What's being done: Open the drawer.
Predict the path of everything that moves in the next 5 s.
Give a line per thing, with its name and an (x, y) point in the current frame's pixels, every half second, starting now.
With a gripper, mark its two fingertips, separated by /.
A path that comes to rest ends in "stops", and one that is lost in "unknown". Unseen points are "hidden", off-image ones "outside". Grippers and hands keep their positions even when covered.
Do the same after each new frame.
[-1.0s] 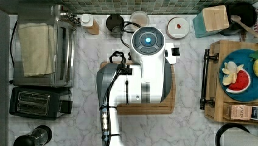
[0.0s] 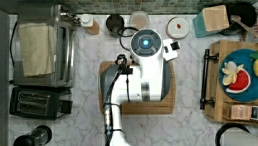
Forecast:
wooden drawer with black handle: (235, 82) (235, 82) (235, 82) (235, 82) (235, 82) (235, 82) (235, 82) (235, 82) (235, 82) (233, 82) (220, 81)
gripper: (160, 69)/(142, 60) (179, 67)/(159, 63) (205, 73)/(185, 68) (224, 73)/(204, 68) (220, 76)/(200, 73) (216, 73)/(196, 70) (216, 79)/(197, 76) (210, 84)/(193, 81) (206, 86)/(189, 83) (206, 84)/(189, 80) (197, 83)/(180, 79)

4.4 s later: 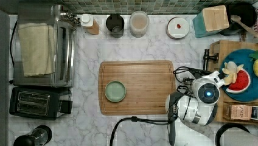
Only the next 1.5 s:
wooden drawer with black handle: (235, 82) (223, 81) (210, 80) (197, 78)
gripper: (206, 84)/(189, 80) (200, 83)/(184, 79) (180, 79)/(164, 76) (167, 76)/(151, 74)

